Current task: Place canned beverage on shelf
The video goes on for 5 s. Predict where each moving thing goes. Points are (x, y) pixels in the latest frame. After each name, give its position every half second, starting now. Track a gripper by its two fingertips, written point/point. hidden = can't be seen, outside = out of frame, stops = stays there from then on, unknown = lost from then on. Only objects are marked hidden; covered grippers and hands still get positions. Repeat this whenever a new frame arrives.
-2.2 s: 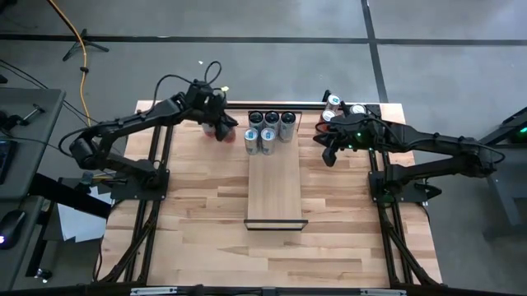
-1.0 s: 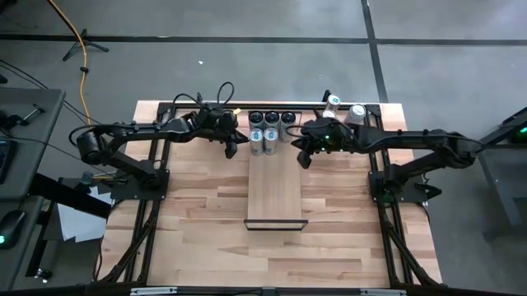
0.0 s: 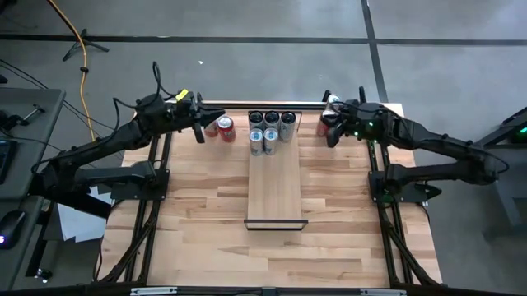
slim silver and blue can: (332, 136) (332, 136) (332, 136) (332, 136) (333, 137) (312, 149) (291, 156) (280, 159) (276, 156) (273, 154) (254, 123)
robot's left gripper: (224, 110)/(224, 110) (224, 110)/(224, 110) (224, 111)/(224, 111) (224, 111)/(224, 111) (224, 111)/(224, 111) (226, 114)/(226, 115) (255, 138)/(254, 152) (279, 150)/(275, 165) (280, 161)/(275, 175) (277, 156)/(274, 163) (252, 127)/(254, 135)
robot's right gripper: (321, 118)/(323, 116) (330, 125)/(344, 121) (329, 128)/(343, 123) (327, 133)/(341, 127) (332, 138)/(341, 131) (316, 151)/(316, 138) (295, 153)/(293, 139) (287, 162)/(282, 147) (281, 162)/(276, 147) (281, 161)/(276, 140) (300, 156)/(302, 132)

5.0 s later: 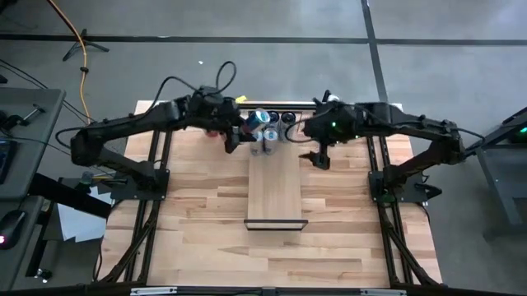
slim silver and blue can: (254, 123) (261, 130) (268, 141) (268, 141) (269, 143) (305, 152) (301, 147) (296, 144) (292, 144) (287, 143) (287, 143)
robot's left gripper: (252, 127)/(254, 135) (267, 136)/(269, 142) (275, 149)/(274, 156) (275, 150)/(274, 157) (275, 150)/(272, 160) (248, 136)/(248, 146) (236, 125)/(238, 134) (233, 116)/(236, 123) stops
robot's right gripper: (300, 156)/(302, 132) (279, 145)/(284, 129) (272, 151)/(271, 129) (269, 151)/(268, 134) (269, 149)/(268, 138) (301, 151)/(303, 141) (298, 153)/(300, 144) (288, 141)/(292, 132) (282, 144)/(286, 135) stops

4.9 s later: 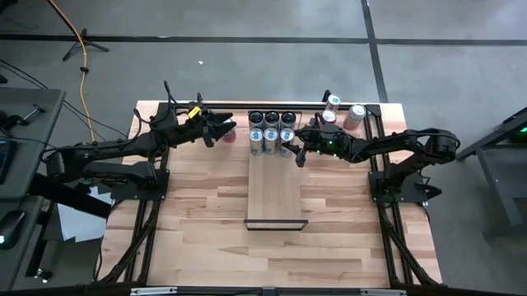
robot's right gripper: (282, 144)/(287, 134) (282, 146)/(287, 132) (289, 149)/(294, 136) (315, 134)/(319, 120) (371, 112)/(371, 95) (337, 108)/(337, 96) (330, 99)/(345, 99) (327, 92)/(341, 95) (329, 99)/(343, 101) (327, 101)/(341, 104) (331, 95)/(342, 95)

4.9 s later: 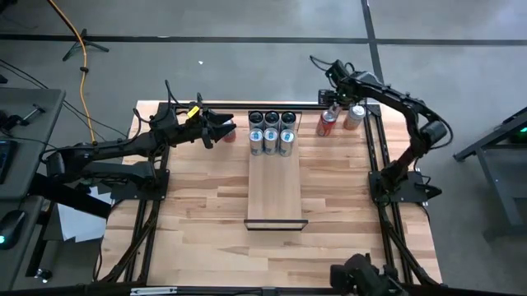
slim silver and blue can: (333, 108) (325, 123) (316, 139) (303, 148) (298, 146) stops
robot's right gripper: (331, 103)/(341, 103) (335, 121)/(339, 110) (318, 156)/(319, 144) (303, 154)/(303, 143) (297, 152)/(297, 141) (297, 148)/(297, 137) (294, 149)/(294, 132) (294, 149)/(294, 132) (295, 145)/(296, 128) (289, 127)/(296, 111) (315, 141)/(320, 128)

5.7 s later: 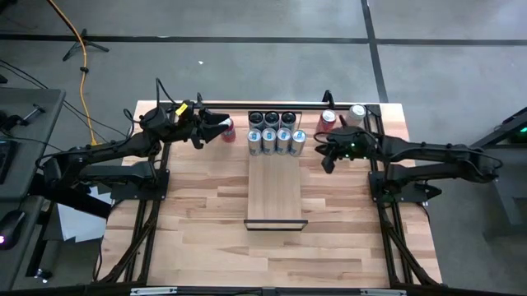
robot's left gripper: (230, 117)/(228, 125) (230, 116)/(228, 125) (230, 116)/(228, 125) (230, 116)/(228, 125) (230, 116)/(228, 125) (229, 114)/(228, 122) (228, 109)/(230, 121) (226, 106)/(230, 119) (225, 104)/(230, 118) (223, 109)/(229, 119) (212, 118)/(221, 120)
robot's right gripper: (315, 149)/(315, 148) (308, 144)/(308, 144) (305, 142)/(305, 142) (304, 141)/(304, 141) (303, 141)/(303, 141) (309, 141)/(309, 141) (320, 114)/(320, 114) (316, 114)/(316, 113) (315, 116)/(322, 105) (314, 120)/(323, 107) (316, 114)/(326, 104)

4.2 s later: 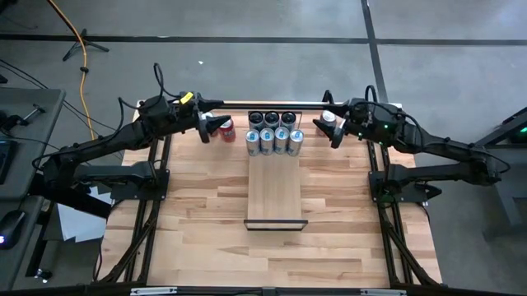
red soda can: (226, 129) (226, 129) (226, 129) (226, 129) (226, 129) (227, 130) (229, 131) (229, 129) (226, 114) (229, 105) (246, 136)
robot's left gripper: (224, 103)/(229, 115) (220, 111)/(228, 119) (210, 121)/(220, 123) (213, 113)/(225, 117) (221, 117)/(232, 123) (222, 121)/(233, 128) (224, 123)/(235, 131) (225, 123)/(234, 130) (218, 103)/(227, 109) (207, 85)/(217, 92) (239, 119)/(240, 134)
robot's right gripper: (314, 119)/(322, 106) (314, 120)/(323, 107) (320, 107)/(331, 100) (318, 107)/(330, 101) (313, 111)/(325, 105) (313, 111)/(325, 105) (313, 112)/(325, 105) (313, 112)/(325, 105) (313, 112)/(325, 106) (311, 115)/(323, 108) (300, 138)/(302, 127)

